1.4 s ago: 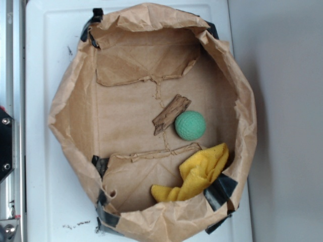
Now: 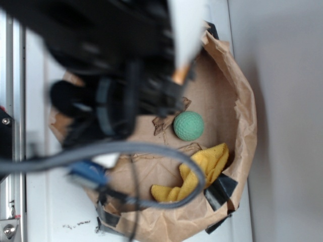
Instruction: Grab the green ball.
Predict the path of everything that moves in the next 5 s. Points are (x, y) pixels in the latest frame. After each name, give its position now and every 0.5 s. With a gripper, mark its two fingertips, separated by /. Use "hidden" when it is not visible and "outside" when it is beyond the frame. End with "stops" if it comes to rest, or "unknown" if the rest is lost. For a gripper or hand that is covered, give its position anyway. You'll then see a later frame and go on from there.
green ball: (189, 126) (189, 126) (190, 126) (191, 126) (190, 123) (189, 120) (191, 106) (192, 101) (192, 97) (192, 93) (190, 89)
brown wood piece: (172, 114) (172, 114) (172, 114) (166, 116) (155, 119) (158, 121) stops
robot's right gripper: (163, 72)/(135, 135) (167, 82)/(145, 129) (193, 90)/(177, 130) (192, 99)/(181, 128) (186, 106)/(180, 125) (184, 96)/(173, 127) (182, 102)/(166, 144) (201, 114)/(183, 156) (215, 92)/(200, 133) (185, 63)/(168, 109) (177, 39)/(166, 84)

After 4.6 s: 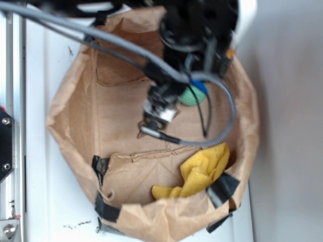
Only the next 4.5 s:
green ball: (192, 92) (190, 88) hidden hidden hidden hidden (171, 90) stops
robot's right gripper: (179, 55)/(162, 102) (180, 39)/(170, 84) (197, 53)/(189, 95) (168, 95)/(156, 138) (159, 92)/(144, 138) (166, 89)/(152, 134) (183, 74)/(172, 117) (189, 72)/(179, 113) (186, 79)/(180, 111) (183, 84)/(180, 107)

